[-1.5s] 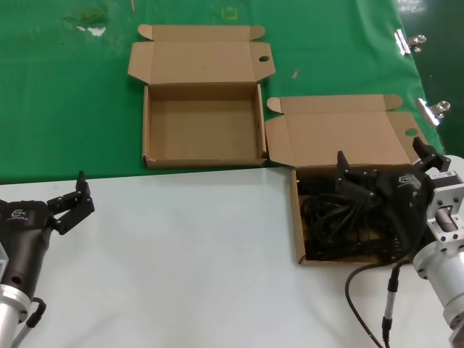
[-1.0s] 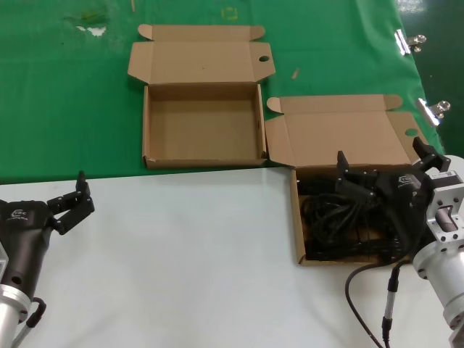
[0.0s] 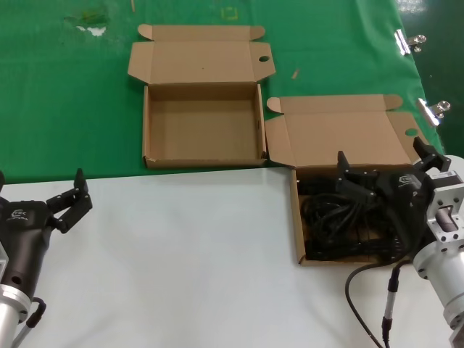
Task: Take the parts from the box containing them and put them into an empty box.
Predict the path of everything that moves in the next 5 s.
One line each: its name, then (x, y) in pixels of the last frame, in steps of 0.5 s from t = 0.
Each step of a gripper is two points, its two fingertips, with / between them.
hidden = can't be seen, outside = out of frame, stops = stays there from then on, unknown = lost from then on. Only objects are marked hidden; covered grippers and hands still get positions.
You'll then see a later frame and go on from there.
bundled black power cable: (346, 209) (346, 209) (346, 209) (346, 209) (346, 209) (346, 209) (346, 209) (346, 209) (345, 208) (342, 204) (339, 202)
robot's left gripper: outside/(78, 171) (13, 166)/(68, 166) (28, 162)/(56, 162) (38, 161)/(47, 161) stops
robot's right gripper: (342, 154)/(415, 141) (340, 152)/(412, 135) (325, 149)/(389, 105) (335, 171)/(357, 94) (359, 181)/(337, 111) (371, 204)/(333, 147) (380, 216)/(339, 164) (378, 219)/(337, 171) (370, 217)/(331, 172) (361, 216)/(330, 182) (352, 214)/(335, 195)

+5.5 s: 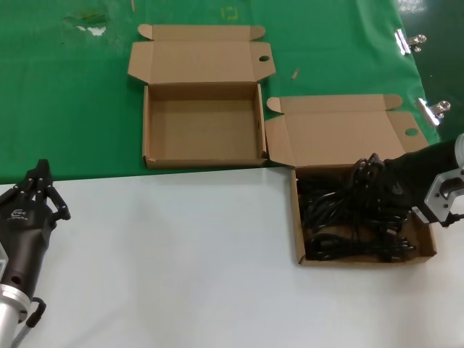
bundled black power cable: (341, 195) (342, 181) (303, 150) (252, 120) (219, 112) (211, 116) (212, 116) (212, 123) stops
robot's right gripper: (350, 204)/(344, 197) (347, 179)/(343, 172) (306, 152)/(302, 144) (252, 123)/(249, 116) (219, 115)/(216, 107) (208, 123)/(206, 115) (215, 123)/(212, 114) (218, 122)/(213, 106) (225, 113)/(215, 77) (237, 104)/(228, 45) (247, 110)/(256, 40)

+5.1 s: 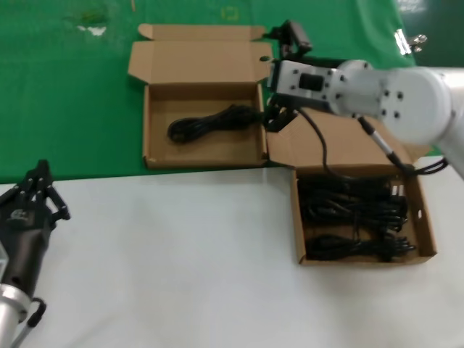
robot's left gripper: (40, 161)/(45, 161) (39, 161)/(47, 161) (27, 163)/(57, 163) (13, 166)/(68, 166) outside/(78, 171) outside/(80, 173) stops
robot's right gripper: (251, 111)/(263, 40) (248, 115)/(267, 43) (229, 123)/(263, 55) (233, 124)/(282, 67) (259, 127)/(321, 84) (305, 137)/(376, 112) (343, 149)/(416, 136) stops

